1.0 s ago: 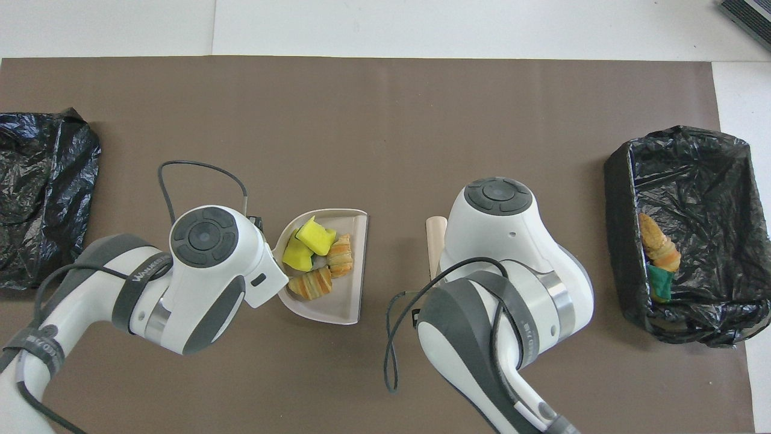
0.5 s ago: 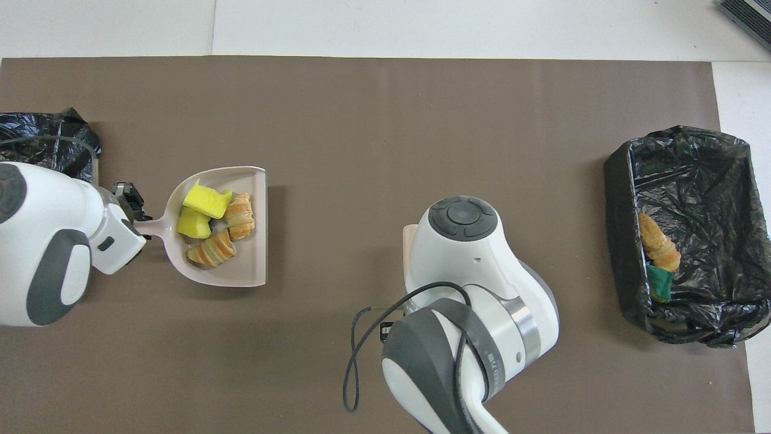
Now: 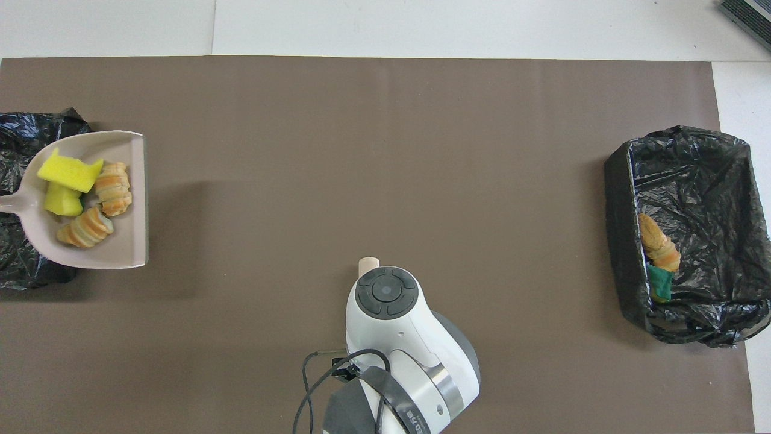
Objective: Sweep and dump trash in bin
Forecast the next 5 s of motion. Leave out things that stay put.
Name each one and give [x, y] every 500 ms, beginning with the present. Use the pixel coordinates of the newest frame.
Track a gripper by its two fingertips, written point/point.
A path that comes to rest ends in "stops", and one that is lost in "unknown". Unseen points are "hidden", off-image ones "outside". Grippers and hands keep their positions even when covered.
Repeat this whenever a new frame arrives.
beige dustpan: [76, 200] [6, 199] hidden [1, 177] [2, 195] hidden [8, 193] [71, 185] [202, 183] [310, 190] [358, 190]
yellow sponge piece: [70, 171] hidden hidden hidden [13, 183] [11, 190] [11, 190] hidden hidden [11, 190] [11, 190]
striped bread piece: [113, 188] hidden hidden hidden [29, 214] stops
striped croissant piece: [84, 228] hidden hidden hidden hidden [7, 234] hidden [7, 234] hidden [7, 234] [7, 234]
robot's left gripper: [6, 212]/[6, 194] outside outside outside outside outside outside outside [116, 208]/[106, 192] [279, 231]/[265, 222] [351, 229]/[335, 227]
robot's right gripper: [379, 379]/[365, 379] [386, 377]/[372, 377] [381, 382]/[367, 382] [383, 385]/[366, 386] [403, 345]/[358, 349] [468, 251]/[422, 249] [559, 188]/[509, 185] [629, 172]/[570, 168] [692, 177]/[624, 168] outside/[704, 178] outside/[757, 210]

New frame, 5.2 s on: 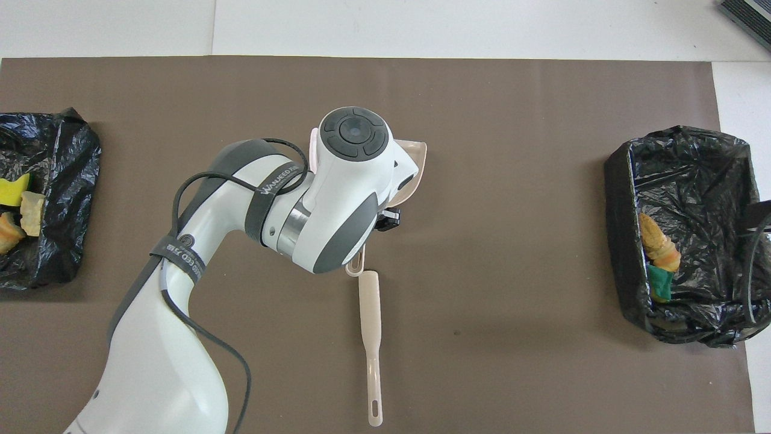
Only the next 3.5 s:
beige dustpan: [369, 188] [375, 166] stops
robot's left gripper: [367, 227]/[352, 225] [381, 203]/[366, 202] [388, 195]/[358, 195] [335, 178]/[286, 181] [201, 211]/[144, 207] [86, 216]/[10, 206] [46, 190]/outside [51, 212]/outside
robot's right gripper: outside/[743, 226] outside/[736, 228] outside/[724, 230] outside/[719, 230] outside/[719, 230] outside/[715, 231] outside/[709, 232] [763, 239]/[694, 232]

